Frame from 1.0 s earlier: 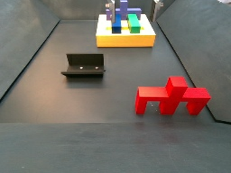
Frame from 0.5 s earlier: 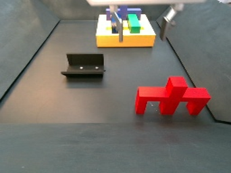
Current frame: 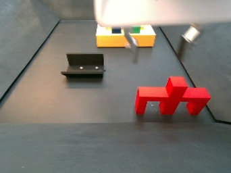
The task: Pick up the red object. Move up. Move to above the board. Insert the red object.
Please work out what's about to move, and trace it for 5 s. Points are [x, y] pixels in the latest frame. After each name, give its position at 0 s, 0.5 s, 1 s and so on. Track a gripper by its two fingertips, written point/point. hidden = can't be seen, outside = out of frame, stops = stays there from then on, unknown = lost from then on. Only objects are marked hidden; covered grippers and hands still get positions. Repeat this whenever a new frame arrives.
red three-legged block: [173, 96] [173, 96] [173, 96] [173, 96] [173, 96] [175, 95] [176, 93] [179, 87] [184, 72] [188, 57] hidden
gripper: [133, 58]/[176, 56] [154, 71]/[194, 69] [158, 82]/[197, 82] [157, 84]/[194, 81] [157, 87]/[194, 86] [163, 86]/[187, 86] [168, 85]/[185, 84] [169, 82]/[186, 81] [167, 77]/[184, 77] [174, 59]/[192, 59] outside

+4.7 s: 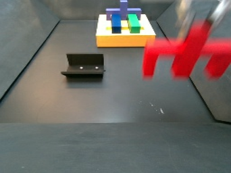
red three-legged block: [190, 51] hidden hidden hidden hidden hidden [127, 0] [126, 6] [125, 9] [125, 13] [126, 17]
gripper: [183, 33]/[205, 33] outside outside outside outside outside outside outside outside [119, 3]/[129, 2] [120, 8]/[130, 7]

